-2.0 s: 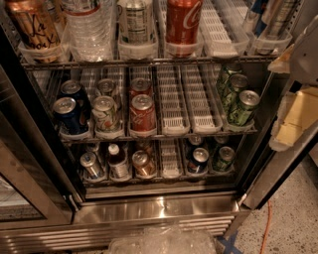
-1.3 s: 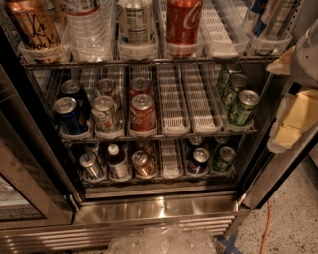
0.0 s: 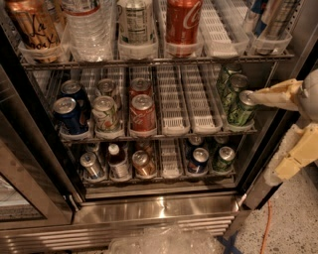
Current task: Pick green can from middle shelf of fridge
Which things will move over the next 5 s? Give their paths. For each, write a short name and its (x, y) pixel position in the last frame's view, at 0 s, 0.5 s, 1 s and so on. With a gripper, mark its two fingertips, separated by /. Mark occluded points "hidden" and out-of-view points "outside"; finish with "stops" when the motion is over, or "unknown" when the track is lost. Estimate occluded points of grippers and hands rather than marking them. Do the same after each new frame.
robot gripper: (249, 97)/(268, 183) (241, 97)/(258, 183) (231, 103)/(246, 189) (219, 112)/(233, 198) (207, 122)/(221, 208) (214, 129)/(217, 212) (222, 137)/(213, 217) (228, 134)/(210, 209) (233, 132)/(207, 200) (236, 132)/(205, 196) (242, 129)/(200, 182)

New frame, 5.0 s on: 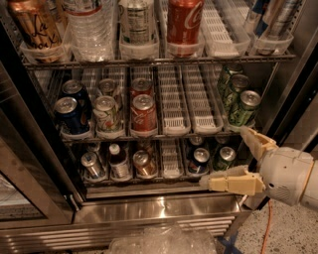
robot gripper: (242, 129)/(200, 182) (243, 130)/(199, 179) (248, 132)/(198, 172) (250, 132)/(198, 170) (254, 129)/(197, 162) (258, 127)/(196, 156) (262, 127)/(197, 153) (280, 129)/(210, 144) (286, 129)/(214, 141) (298, 125)/(223, 134) (301, 124)/(225, 132)

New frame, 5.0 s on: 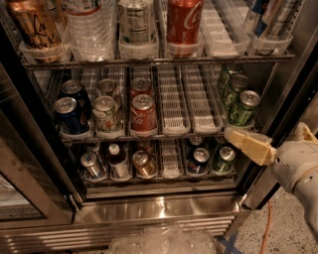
robot gripper: (301, 124)/(225, 132) (292, 123)/(231, 128) (294, 123)/(234, 128) (279, 122)/(227, 128) (271, 121)/(223, 128) (269, 120)/(223, 126) (258, 115)/(226, 120) (260, 114)/(227, 118) (259, 114)/(226, 118) (260, 113)/(224, 118) (264, 113)/(220, 119)

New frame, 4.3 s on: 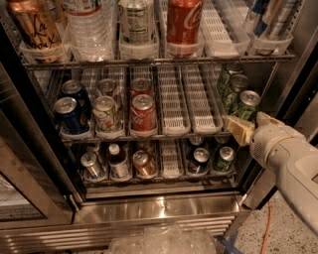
robot gripper: (259, 114)/(225, 118) (262, 113)/(221, 118) (266, 112)/(218, 119) (268, 110)/(215, 118) (266, 106)/(213, 113) (264, 103)/(214, 110) (262, 103)/(219, 108) (259, 103)/(224, 107) (257, 103)/(225, 107) (257, 102)/(226, 106) (257, 101)/(227, 105)

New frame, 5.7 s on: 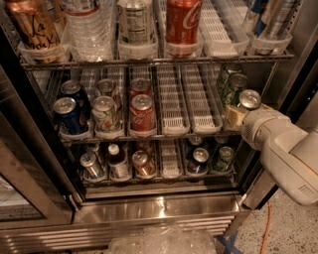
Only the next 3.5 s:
green can: (243, 107) (243, 106) (242, 108) (242, 109) (243, 109) (241, 112) (235, 120) (232, 123)
green can: (234, 93) (234, 93) (236, 95) (236, 96) (239, 101) (242, 106) (244, 108) (244, 108)
green can: (228, 81) (228, 81) (230, 82) (230, 83) (232, 87) (234, 91) stops
robot gripper: (258, 104)/(227, 108) (258, 103)/(226, 106) (259, 104)/(225, 110) (259, 105)/(224, 111) (260, 107)/(224, 112) (259, 109)/(221, 116) (252, 117)/(216, 126) (249, 120)/(214, 128)

